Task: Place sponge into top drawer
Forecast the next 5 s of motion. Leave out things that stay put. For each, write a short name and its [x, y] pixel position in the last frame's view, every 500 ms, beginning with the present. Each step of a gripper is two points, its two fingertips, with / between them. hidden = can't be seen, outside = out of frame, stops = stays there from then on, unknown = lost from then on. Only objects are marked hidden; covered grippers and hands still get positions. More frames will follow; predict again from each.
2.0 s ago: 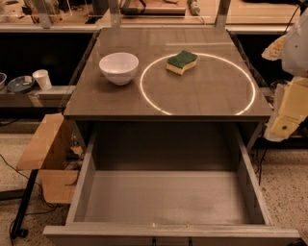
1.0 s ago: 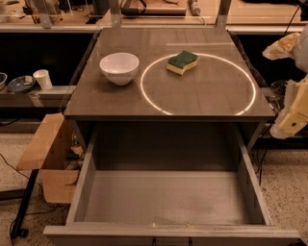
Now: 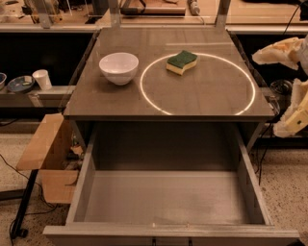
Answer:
robot gripper: [276, 133]/[254, 58] [271, 131]/[247, 58] [259, 128]/[232, 58] [257, 126]/[230, 57] [258, 124]/[231, 59] [260, 123]/[231, 60] [259, 122]/[229, 59] [257, 119]/[225, 60] [254, 119]/[225, 59] [243, 118]/[240, 57] [236, 116]/[243, 55]

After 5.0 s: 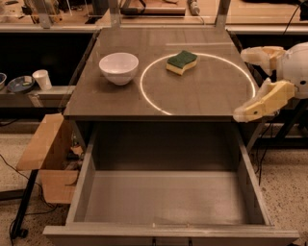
robot gripper: [236, 116]/[243, 55] [228, 106]/[240, 50] [222, 98]/[245, 46] [219, 95]/[241, 46] [217, 90]/[236, 49] [211, 83]/[231, 46] [205, 79]/[228, 43] [203, 77]/[228, 43] [202, 74]/[229, 45] [199, 70]/[226, 42] [196, 65]/[224, 39]

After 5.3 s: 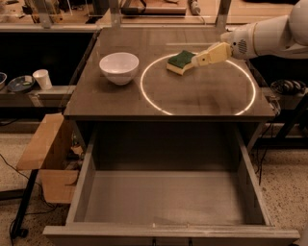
robot gripper: [193, 61]/[222, 37] [191, 59]/[220, 36] [189, 58]/[218, 37] [185, 66]/[212, 46] [184, 69]/[211, 49] [180, 70]/[206, 50] [176, 71]/[201, 49] [173, 70]/[198, 49] [169, 70]/[195, 49] [169, 70]/[193, 49] [169, 70]/[190, 50]

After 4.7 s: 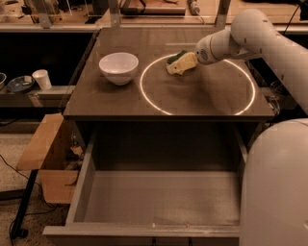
green and yellow sponge: [182, 62] [182, 62] [182, 62] [181, 61] [181, 61] [182, 61] [183, 59] [188, 55] [193, 51] [197, 47] [200, 46]
robot gripper: [169, 70]/[192, 49] [169, 70]/[189, 51] [170, 70]/[186, 52] [172, 67]/[179, 57] [173, 68]/[178, 58] [173, 67]/[179, 58] [175, 65]/[180, 56] [180, 61]/[185, 52] [184, 57]/[189, 48] [188, 54]/[194, 45] [192, 52]/[197, 43]

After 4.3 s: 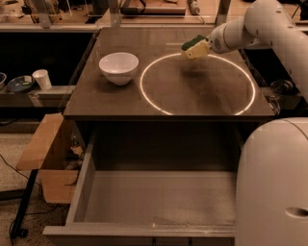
green and yellow sponge: [196, 48] [199, 46] [203, 44] [205, 44] [206, 47] [208, 54] [210, 60] [212, 66] [211, 68] [217, 73] [221, 77]
robot gripper: [187, 54]/[192, 45] [191, 53]/[196, 44] [194, 51]/[199, 42] [197, 51]/[202, 42] [198, 54]/[203, 44] [199, 62]/[204, 51] [202, 67]/[207, 55] [203, 73]/[209, 61] [203, 75]/[209, 63] [209, 81]/[215, 67] [215, 87]/[219, 69]

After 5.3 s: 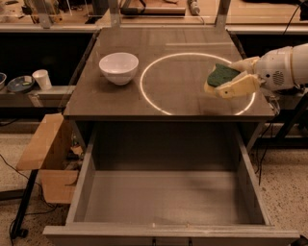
green and yellow sponge: [223, 81] [221, 82] [222, 87] [223, 95] [225, 104] [227, 113] [225, 120] [223, 125] [221, 131] [223, 140] [224, 149]
robot gripper: [218, 92]/[221, 71] [216, 93]/[220, 73] [215, 99]/[219, 78] [215, 106]/[220, 86] [216, 115]/[222, 94] [217, 124]/[224, 103] [215, 131]/[223, 110] [211, 136]/[221, 115] [209, 142]/[220, 121] [210, 151]/[222, 129] [212, 160]/[224, 137]

